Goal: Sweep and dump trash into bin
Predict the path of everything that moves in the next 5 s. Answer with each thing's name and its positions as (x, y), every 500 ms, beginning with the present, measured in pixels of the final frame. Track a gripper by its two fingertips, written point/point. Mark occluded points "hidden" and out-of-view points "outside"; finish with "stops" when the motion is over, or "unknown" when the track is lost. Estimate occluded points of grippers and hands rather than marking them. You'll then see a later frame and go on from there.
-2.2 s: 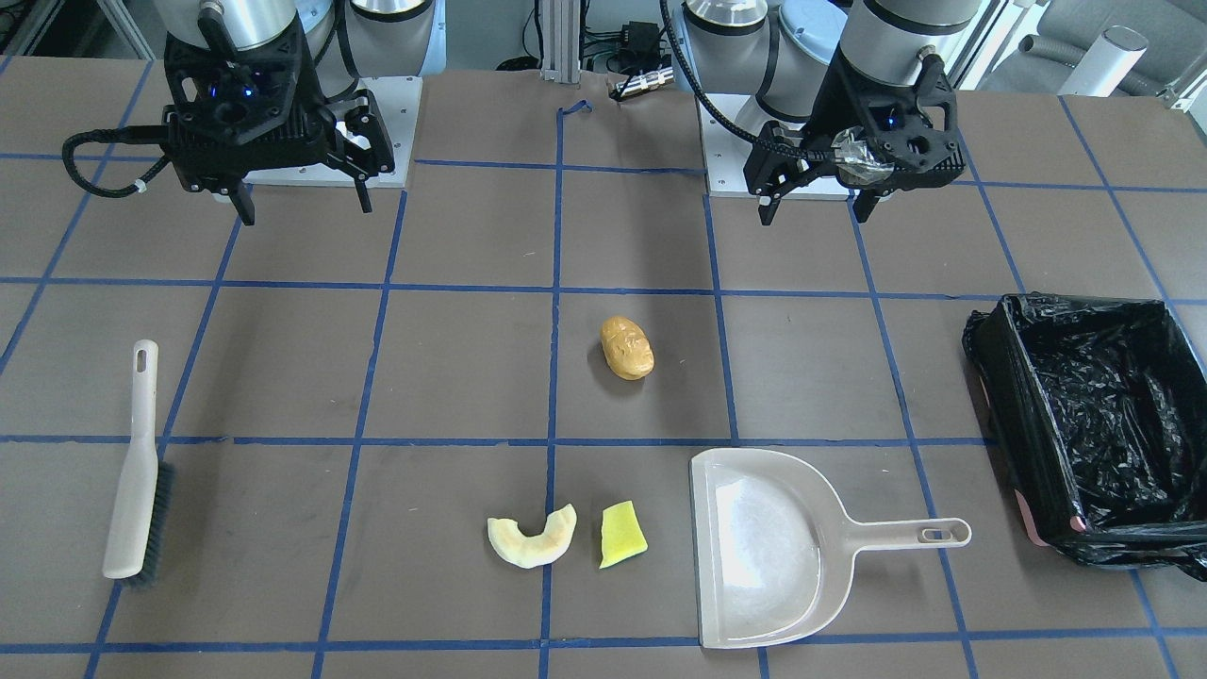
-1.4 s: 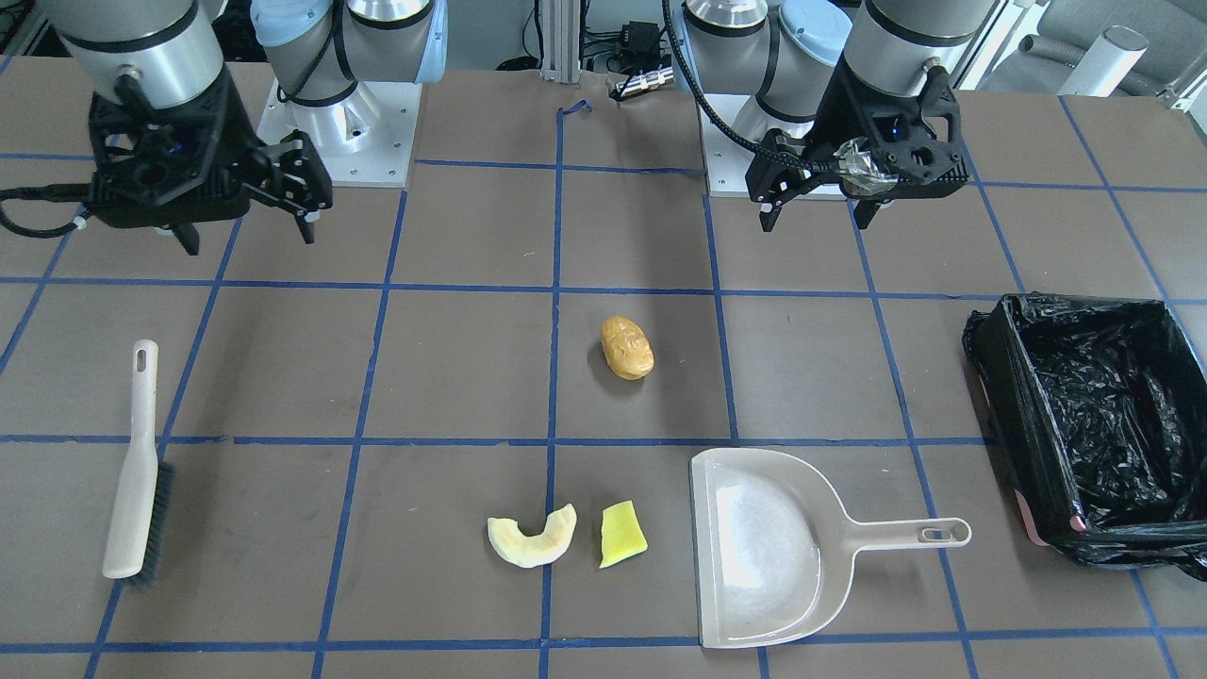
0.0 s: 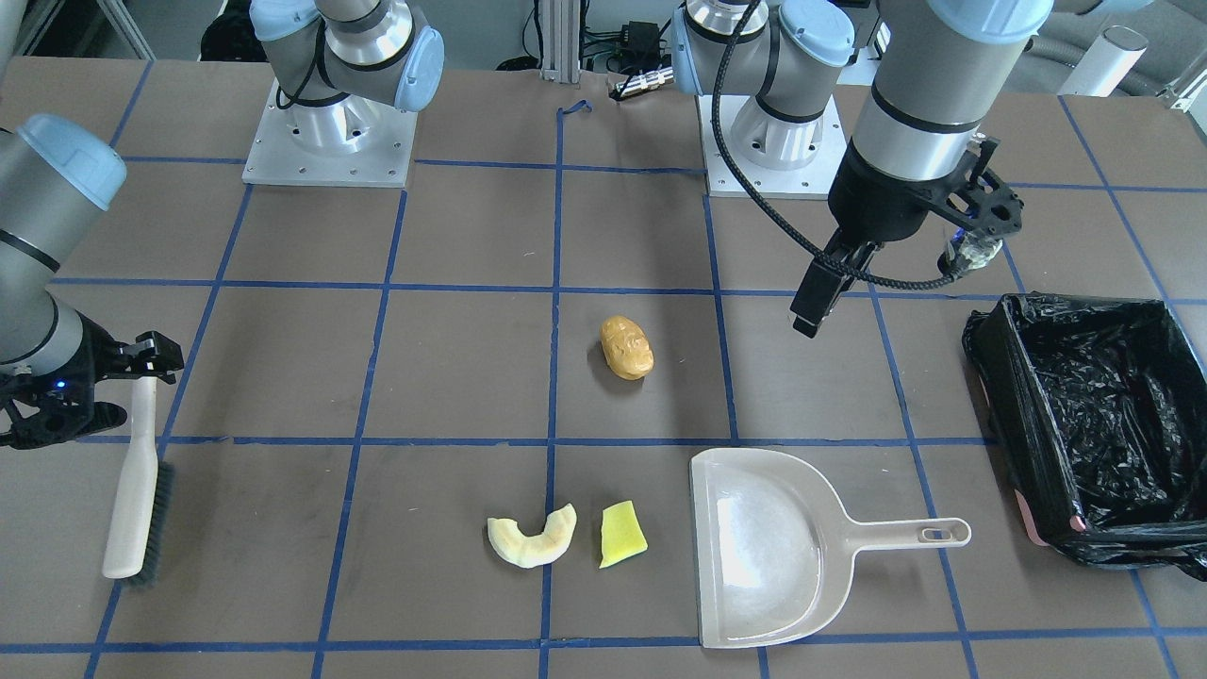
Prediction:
white hand brush: (138, 475) (138, 475) (139, 476) (155, 478) (189, 483) (318, 497) (399, 506) (436, 511) (474, 516) (485, 518) (487, 514)
robot's left gripper: (846, 282)/(807, 336) (847, 321)/(835, 387) (869, 361)/(866, 429) (898, 408)/(915, 480) (902, 467)/(924, 537) (899, 503)/(923, 578) (913, 506)/(937, 581) (907, 507)/(929, 581) (903, 510)/(922, 576) (904, 533)/(912, 559) (912, 531)/(919, 557)
robot's right gripper: (171, 378)/(93, 397) (183, 365)/(113, 381) (168, 372)/(134, 379) (156, 371)/(133, 375) (213, 358)/(188, 359) (361, 368)/(338, 365) (460, 385)/(438, 381) (530, 394)/(510, 390) (533, 397)/(513, 393) (511, 393)/(489, 390) (494, 381)/(473, 378)

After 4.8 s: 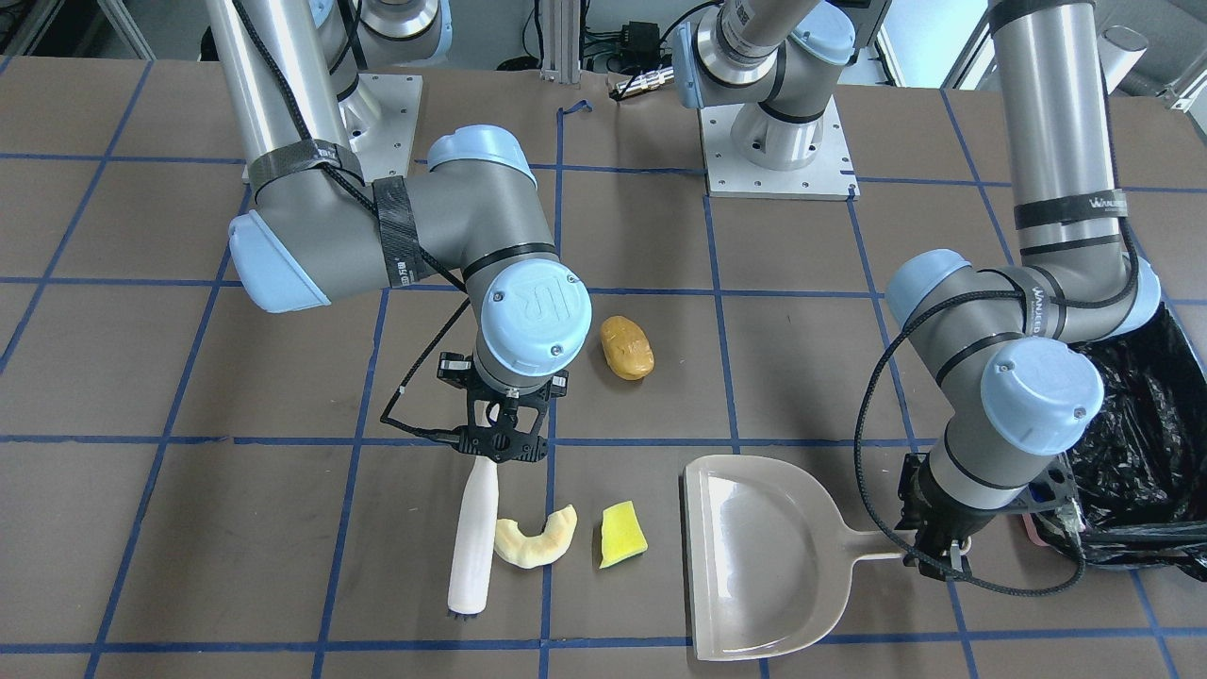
white hand brush: (477, 517) (501, 510) (525, 503) (549, 496) (608, 518) (662, 537) (642, 503) (623, 468) (597, 420) (559, 346) (542, 296)
white dustpan: (779, 555) (776, 554) (774, 553) (771, 553) (771, 553) (772, 552) (774, 548) (776, 544) (774, 523) (764, 467) (755, 421)
pale curved melon slice: (534, 541) (555, 546) (576, 551) (598, 556) (661, 577) (721, 595) (730, 588) (739, 580) (742, 556) (734, 499) (726, 453)
yellow sponge piece: (621, 536) (633, 538) (646, 539) (658, 541) (722, 560) (783, 576) (787, 559) (791, 542) (791, 512) (782, 458) (773, 414)
robot's left gripper: (905, 532)/(913, 559) (914, 529)/(921, 556) (899, 529)/(906, 555) (892, 528)/(899, 555) (897, 528)/(903, 554) (896, 528)/(903, 555) (896, 528)/(903, 555) (897, 528)/(903, 554) (899, 510)/(905, 537) (879, 450)/(884, 474) (866, 387)/(871, 409)
robot's right gripper: (497, 387)/(476, 384) (492, 375)/(472, 371) (521, 372)/(502, 368) (571, 383)/(552, 380) (628, 401)/(608, 399) (683, 422)/(664, 421) (706, 428)/(686, 428) (667, 384)/(645, 384) (597, 282)/(575, 281) (565, 217)/(545, 213) (594, 187)/(577, 181)

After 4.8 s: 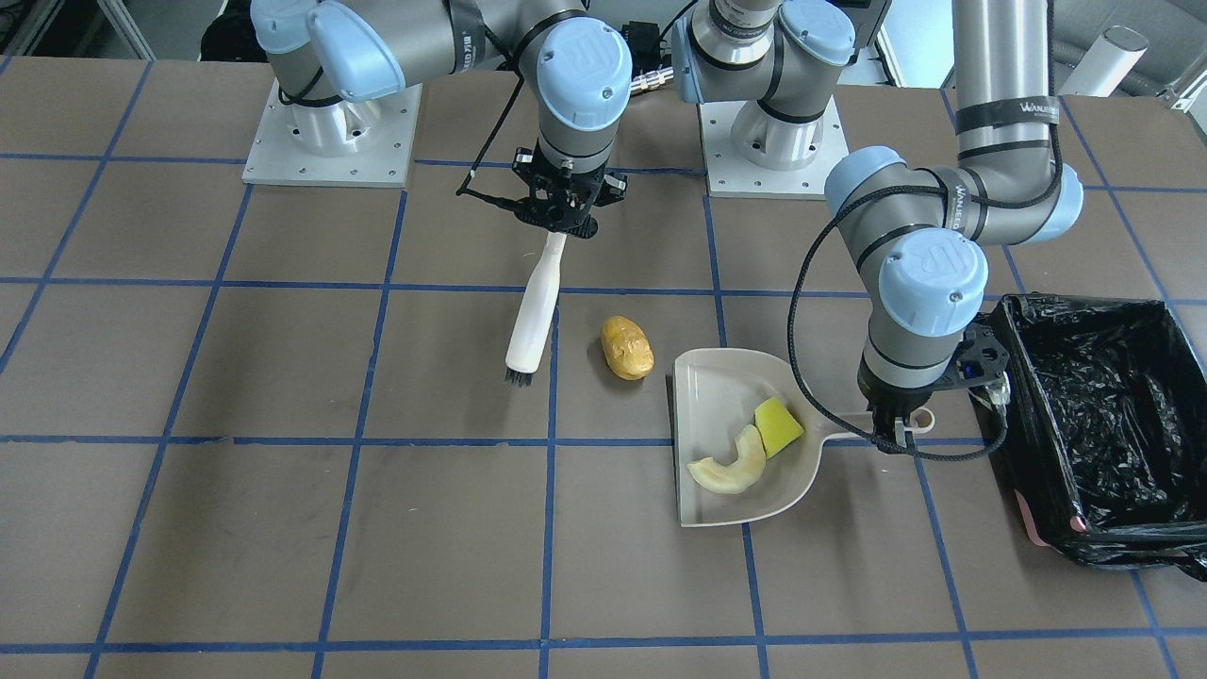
white hand brush: (537, 302) (549, 288) (560, 274) (587, 285) (619, 302) (654, 320) (679, 332) (655, 325) (631, 318) (567, 316) (492, 316)
white dustpan: (758, 434) (750, 403) (741, 372) (736, 365) (731, 363) (729, 362) (729, 363) (727, 365) (725, 367) (721, 364) (716, 359)
golden-brown potato: (626, 347) (626, 347) (626, 347) (640, 350) (658, 354) (684, 361) (710, 373) (693, 377) (675, 382) (616, 371) (546, 356)
pale curved melon slice: (730, 466) (720, 434) (709, 402) (705, 396) (703, 396) (709, 399) (724, 406) (721, 408) (719, 411) (715, 409) (710, 406)
yellow sponge piece: (777, 426) (768, 396) (758, 366) (753, 359) (748, 357) (746, 356) (748, 357) (743, 357) (738, 358) (733, 354) (728, 349)
robot's left gripper: (874, 410)/(878, 433) (856, 362)/(861, 384) (850, 351)/(854, 371) (842, 349)/(844, 368) (834, 352)/(837, 372) (836, 353)/(838, 373) (837, 354)/(839, 374) (837, 355)/(839, 375) (837, 359)/(839, 379) (821, 360)/(823, 380) (816, 352)/(818, 374)
robot's right gripper: (581, 197)/(563, 192) (602, 190)/(585, 183) (606, 191)/(590, 185) (611, 194)/(595, 187) (633, 215)/(616, 210) (680, 240)/(663, 237) (700, 250)/(683, 248) (689, 244)/(671, 243) (643, 227)/(623, 226) (531, 211)/(509, 210) (469, 210)/(446, 210)

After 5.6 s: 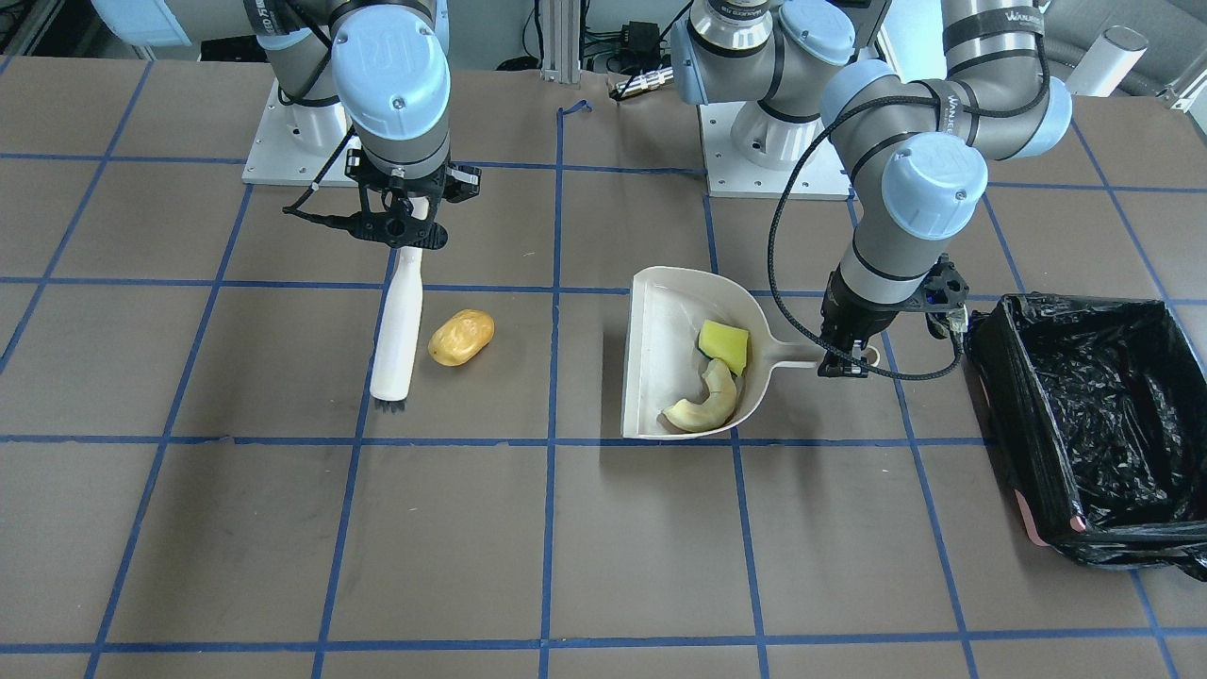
white hand brush: (400, 315) (405, 310) (409, 305) (427, 307) (480, 326) (532, 345) (590, 360) (649, 374) (676, 380) (638, 372) (601, 363)
white dustpan: (711, 353) (720, 360) (729, 368) (736, 374) (736, 377) (737, 380) (737, 381) (737, 381) (736, 382) (730, 384) (725, 386)
golden-brown potato: (460, 338) (459, 336) (459, 333) (472, 336) (523, 349) (574, 363) (624, 355) (673, 341) (704, 332) stops
pale curved melon slice: (703, 402) (713, 408) (723, 414) (730, 419) (732, 422) (733, 424) (734, 425) (734, 426) (732, 427) (727, 428) (723, 430)
yellow sponge piece: (722, 343) (732, 352) (742, 360) (749, 367) (751, 370) (752, 373) (752, 374) (752, 375) (751, 376) stops
robot's left gripper: (821, 351)/(823, 373) (839, 354)/(841, 376) (837, 363)/(839, 384) (846, 368)/(848, 389) (849, 375)/(851, 396) (848, 378)/(850, 398) stops
robot's right gripper: (433, 201)/(410, 198) (427, 192)/(408, 185) (447, 203)/(430, 194) (478, 224)/(461, 217) (518, 241)/(501, 236) (576, 258)/(559, 254) (624, 266)/(606, 262) (683, 283)/(665, 281) (705, 286)/(687, 285) (703, 277)/(684, 276) (635, 257)/(615, 255)

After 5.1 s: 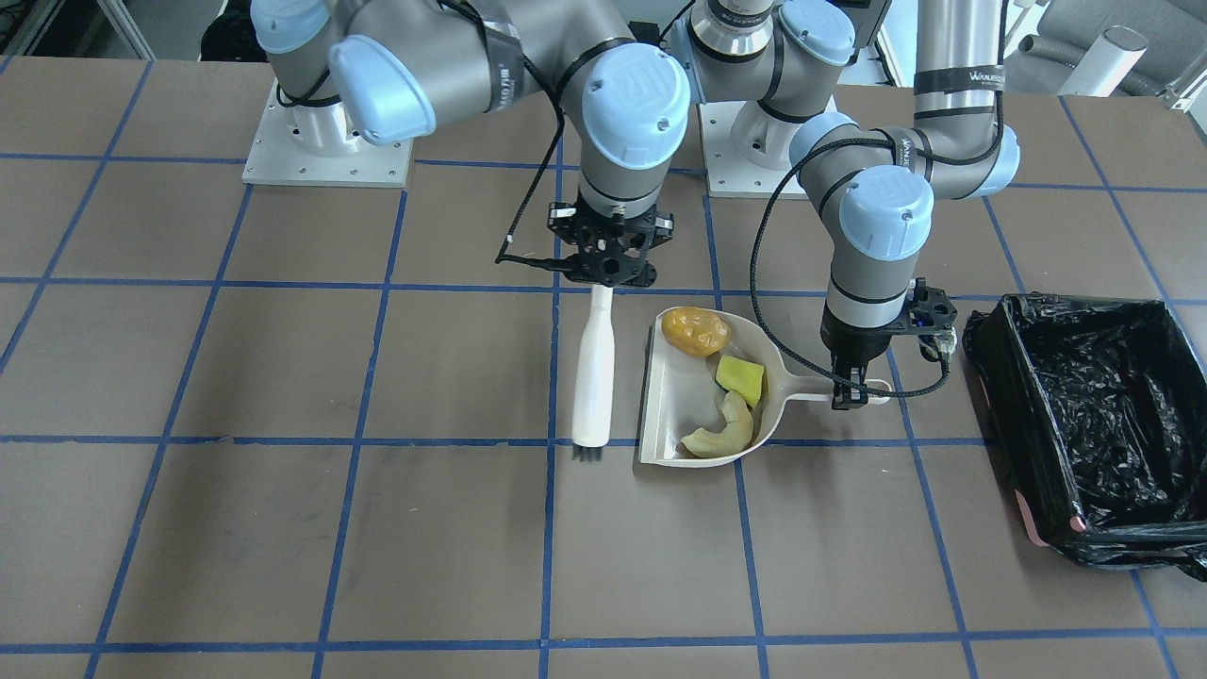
white hand brush: (596, 362) (441, 418) (287, 474) (189, 501) (141, 504) (123, 502) (126, 498) (133, 498) (140, 496) stops
white dustpan: (724, 387) (732, 382) (739, 377) (805, 376) (921, 377) (1007, 366) (1076, 352) (1142, 352) (1176, 362) (1201, 373) (1200, 388)
golden-brown potato: (694, 332) (703, 323) (712, 314) (774, 308) (880, 305) (960, 295) (1028, 285) (1099, 288) (1136, 300) (1163, 314) (1159, 333)
pale curved melon slice: (722, 430) (733, 429) (744, 429) (816, 428) (942, 427) (1029, 415) (1096, 401) (1165, 400) (1188, 412) (1205, 425) (1204, 446)
yellow sponge piece: (741, 379) (748, 372) (755, 365) (817, 360) (927, 356) (1009, 346) (1078, 336) (1149, 337) (1180, 345) (1204, 354) (1205, 369)
robot's left gripper: (841, 384)/(842, 405) (831, 377)/(833, 399) (845, 370)/(849, 394) (910, 367)/(919, 392) (1020, 355)/(1034, 381) (1117, 333)/(1135, 357) (1198, 323)/outside outside outside outside outside
robot's right gripper: (619, 254)/(599, 252) (464, 273)/(441, 272) (292, 342)/(266, 342) (191, 401)/(165, 400) (166, 408)/(141, 407) (171, 395)/(148, 394) (171, 395)/(149, 393) (170, 397)/(147, 396) (173, 403)/(139, 403) (181, 405)/(115, 404) (161, 408)/(81, 407)

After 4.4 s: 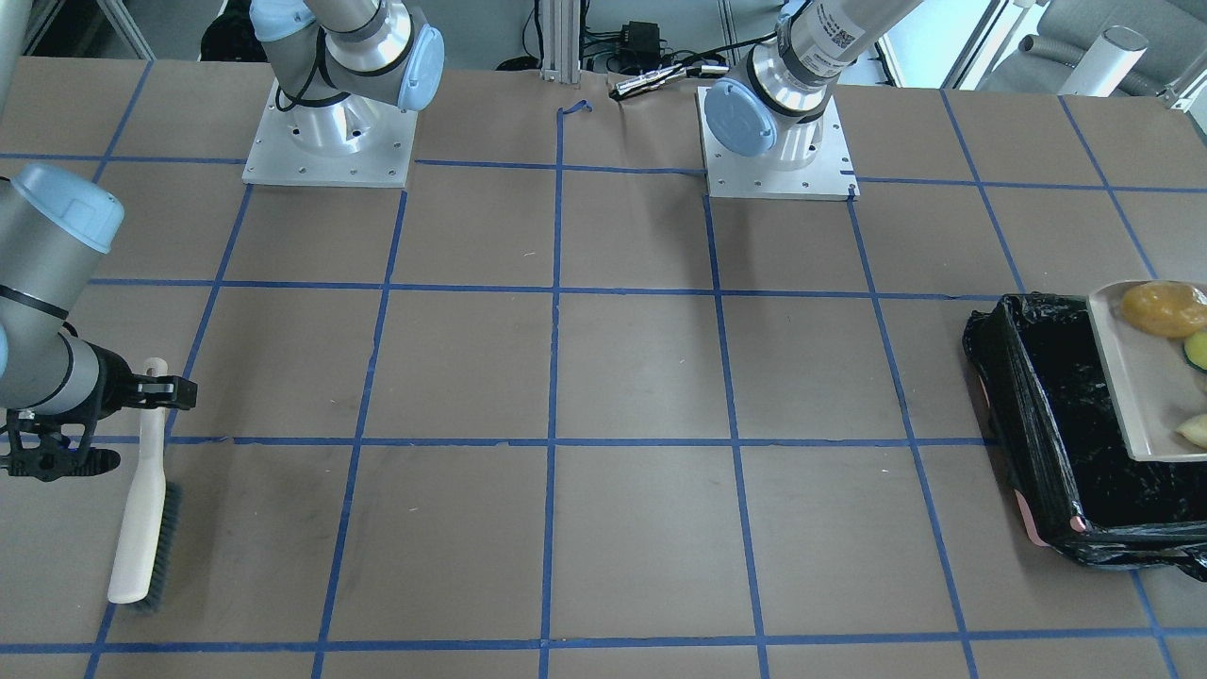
white dustpan: (1201, 370) (1200, 385) (1200, 388) (1200, 371) (1200, 354) (1200, 345) (1202, 349) (1203, 354) (1203, 362) (1204, 378) (1205, 397)
golden-brown potato: (1164, 309) (1160, 329) (1145, 350) (1109, 375) (1072, 400) (1048, 416) stops
pale curved melon slice: (1205, 421) (1204, 441) (1199, 448) (1189, 432) (1178, 415) (1158, 409) (1121, 426) (1083, 443) (1073, 443) stops
yellow sponge piece: (1203, 351) (1204, 366) (1205, 372) (1205, 362) (1205, 352) (1204, 352) (1201, 372) (1198, 392) (1201, 397) hidden hidden
robot's right gripper: (182, 404)/(120, 404) (162, 409)/(88, 408) (195, 382)/(98, 378) (291, 307)/(187, 301) (357, 233)/(257, 233) (364, 198)/(266, 198) (369, 197)/(270, 198) (360, 221)/(257, 222) stops

